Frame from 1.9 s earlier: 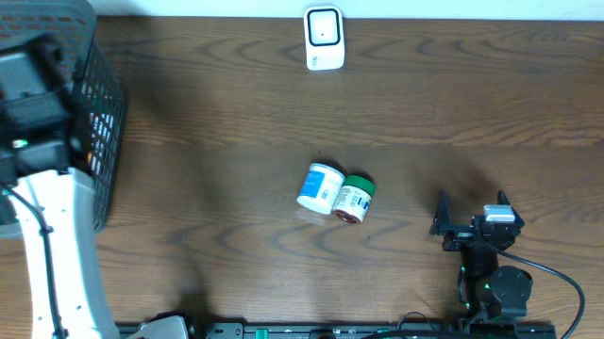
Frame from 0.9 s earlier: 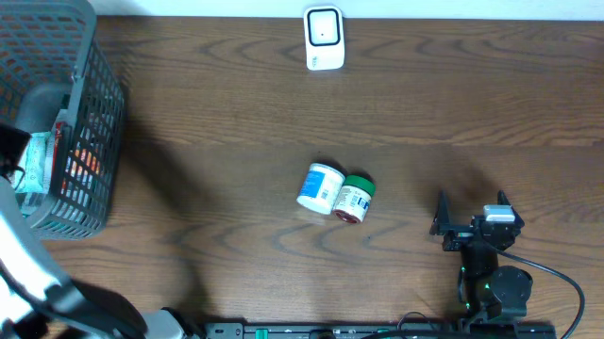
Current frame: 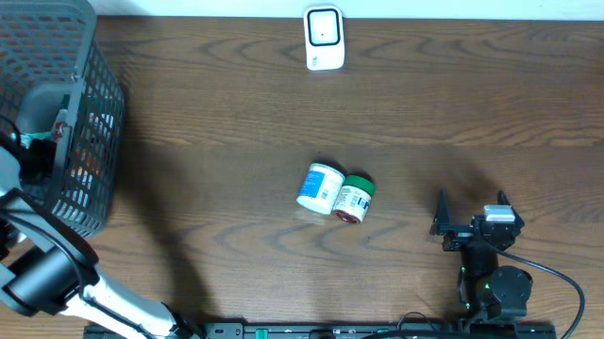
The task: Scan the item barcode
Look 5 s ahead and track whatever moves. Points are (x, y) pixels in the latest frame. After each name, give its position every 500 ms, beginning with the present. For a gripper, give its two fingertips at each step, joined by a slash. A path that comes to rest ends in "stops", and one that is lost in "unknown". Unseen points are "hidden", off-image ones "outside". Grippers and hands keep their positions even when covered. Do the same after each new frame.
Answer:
small orange pack: (82, 162) (82, 160) (58, 152) (38, 149) (24, 145) (40, 120) (139, 133) (218, 143) hidden hidden hidden
robot's left gripper: (48, 185)/(61, 159) (57, 174)/(63, 160) (51, 159)/(52, 157) (3, 163)/(4, 161) outside outside (118, 96)/(120, 95) (231, 129)/(233, 129) (258, 150)/(260, 150) (260, 152)/(261, 153) (254, 153)/(264, 156)

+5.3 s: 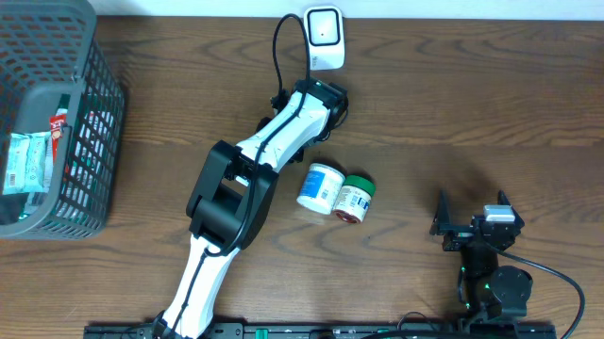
red Nescafe stick sachet: (60, 149) (60, 149) hidden hidden (60, 149) (60, 149) (60, 149) (62, 150) (63, 152) (40, 130) (24, 93)
robot's left gripper: (252, 154)/(266, 158) (248, 147)/(274, 155) (224, 103)/(260, 102) (9, 75)/(55, 43) outside/(24, 72) (22, 133)/(49, 116) (45, 143)/(65, 132) (42, 144)/(61, 135) (43, 154)/(56, 146) (29, 123)/(30, 122) outside/(0, 47)

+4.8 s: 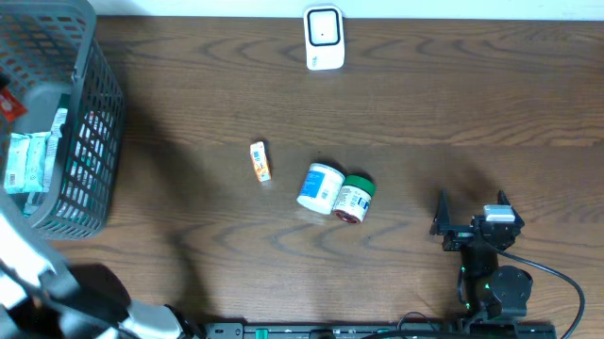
red Nescafe stick sachet: (5, 97) (53, 87) (141, 123) (208, 155) (236, 183) (239, 204) (242, 210) (242, 210) (243, 218) (245, 220) (249, 218)
robot's left gripper: outside (58, 81)/(60, 80) (168, 112)/(169, 112) (214, 153)/(216, 152) (239, 179)/(240, 179) (242, 203)/(244, 203) (243, 205)/(244, 205) (243, 208)/(245, 207) (244, 215)/(246, 214) (245, 215)/(246, 215) (254, 212)/(255, 212)

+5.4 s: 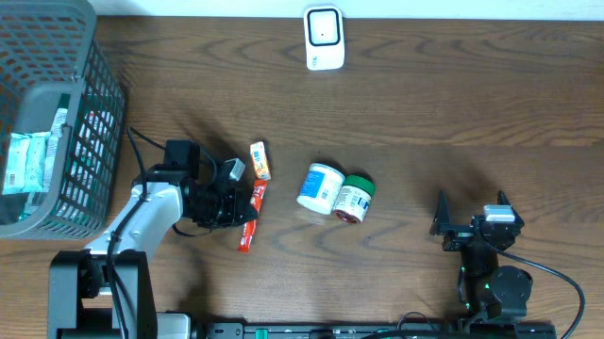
red Nescafe stick sachet: (252, 216) (260, 229) stops
robot's left gripper: (254, 214)/(255, 214) (246, 216)/(263, 215) (247, 202)/(256, 201) (223, 170)/(225, 170) (205, 137)/(206, 137) (170, 90)/(172, 89) (88, 37)/(90, 37) outside outside outside outside

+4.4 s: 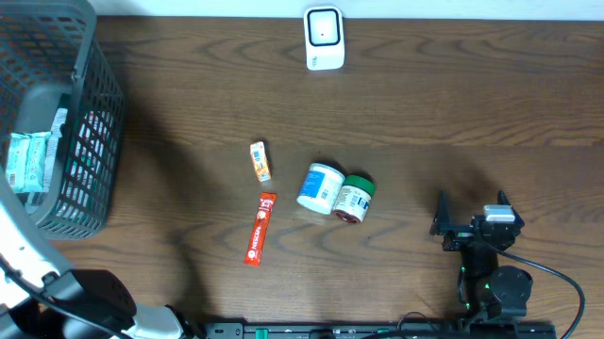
robot's left gripper: outside outside outside outside outside outside outside outside outside/(9, 141) outside/(25, 150) (8, 167)/(25, 159)

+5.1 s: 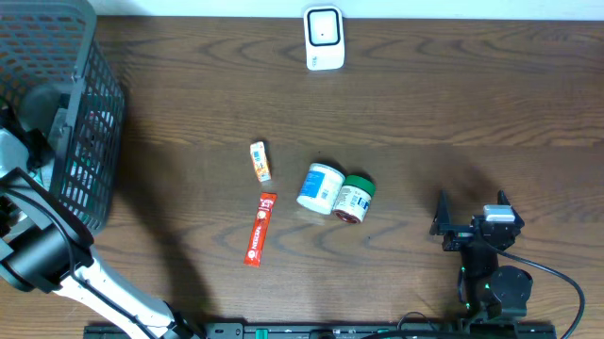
small orange pack: (261, 161) (261, 161) (261, 161) (261, 161) (261, 161) (261, 161) (261, 161) (261, 161) (261, 161) (269, 165) (283, 170)
robot's left gripper: (12, 163)/(17, 160) outside outside outside/(36, 50) outside/(6, 94) (10, 156)/(47, 139) (26, 154)/(29, 153) outside outside (104, 85)/(106, 84) (201, 146)/(203, 146)

